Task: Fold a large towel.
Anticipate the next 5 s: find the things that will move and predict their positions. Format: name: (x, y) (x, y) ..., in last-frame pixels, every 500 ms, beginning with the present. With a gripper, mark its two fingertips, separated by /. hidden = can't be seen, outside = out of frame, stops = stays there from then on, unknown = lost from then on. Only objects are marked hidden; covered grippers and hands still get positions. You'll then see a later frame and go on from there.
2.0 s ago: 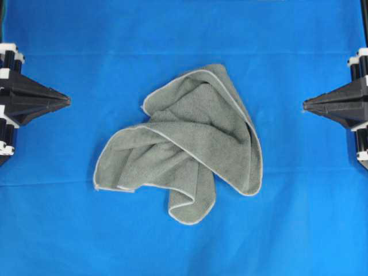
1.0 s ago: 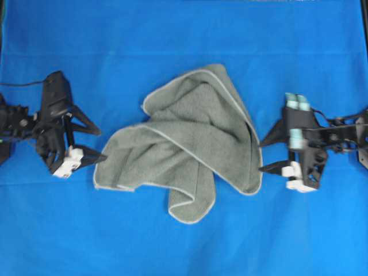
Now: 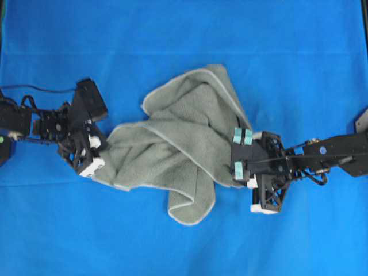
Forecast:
gray towel: (183, 144) (178, 140) (181, 92) (194, 64) (195, 109) (192, 191) (167, 112) (175, 99) (172, 125) (170, 145) (169, 145)
robot's left gripper: (112, 144)/(113, 147) (115, 123)/(116, 127) (100, 20)/(101, 26) outside (29, 118)/(27, 127) (32, 112)/(30, 121) (58, 7)/(61, 13) outside (86, 104)/(88, 108) (95, 167)/(96, 171) (91, 167)/(94, 198)
robot's right gripper: (237, 187)/(237, 176) (248, 170)/(247, 156) (334, 39)/(337, 19) outside outside outside (314, 34)/(323, 21) (295, 9)/outside (275, 112)/(280, 102) (253, 180)/(255, 170) (248, 206)/(253, 177)

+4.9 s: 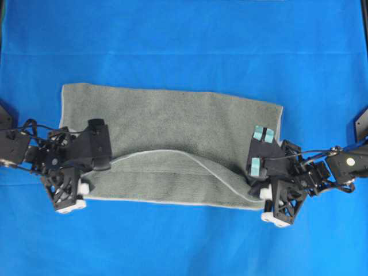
gray towel: (169, 145) (168, 145) (167, 145) (167, 145) (167, 139) (170, 123) (175, 111) (194, 121) (222, 129) (215, 134) (203, 137)
robot's left gripper: (96, 169)/(99, 188) (80, 161)/(81, 193) (89, 87)/(94, 117) (86, 81)/(94, 106) (80, 96)/(81, 101) (73, 91)/(74, 97) (84, 134)/(84, 140) (154, 227)/(152, 235) (251, 270)/outside (211, 250)/(212, 257) (128, 220)/(130, 225)
robot's right gripper: (246, 199)/(249, 182) (257, 201)/(260, 167) (259, 122)/(273, 94) (258, 108)/(273, 82) (261, 105)/(266, 96) (273, 96)/(277, 83) (276, 36)/(284, 24) outside outside outside (177, 9)/outside

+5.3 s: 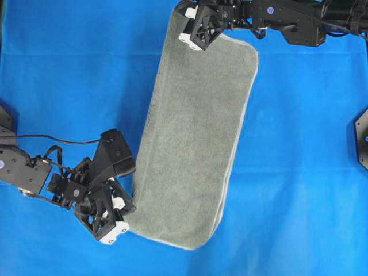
gray towel: (194, 137) (186, 135) (180, 134) (180, 134) (180, 134) (179, 135) (182, 130) (196, 104) (206, 91) (201, 114) (198, 127)
robot's left gripper: (132, 211)/(134, 215) (131, 195)/(141, 226) (114, 160)/(114, 198) (114, 60)/(116, 102) outside/(146, 26) (157, 6)/(173, 28) (165, 30)/(167, 33) outside outside (142, 112)/(142, 117) (138, 152)/(138, 156)
robot's right gripper: (176, 7)/outside (178, 12)/outside (206, 49)/(218, 9) (269, 82)/(278, 42) (253, 48)/(273, 20) (238, 55)/(255, 31) (238, 49)/(244, 41) (262, 1)/outside outside (251, 107)/(255, 94) (232, 157)/(234, 145)

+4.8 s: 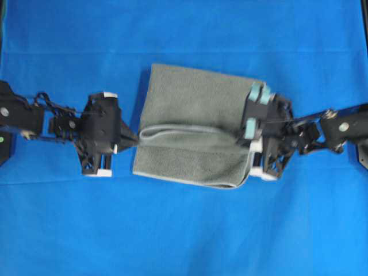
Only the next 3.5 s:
robot's left gripper: (139, 140)/(138, 145) (139, 150)/(138, 159) (138, 166)/(130, 199) (126, 159)/(116, 196) (74, 116)/(64, 159) (45, 87)/(43, 125) (50, 91)/(50, 128) (50, 92)/(50, 128)
robot's right gripper: (238, 144)/(240, 132) (228, 161)/(230, 147) (230, 209)/(228, 175) (243, 204)/(239, 164) (307, 140)/(308, 94) (326, 119)/(332, 81) (313, 116)/(325, 85) (313, 114)/(325, 84)

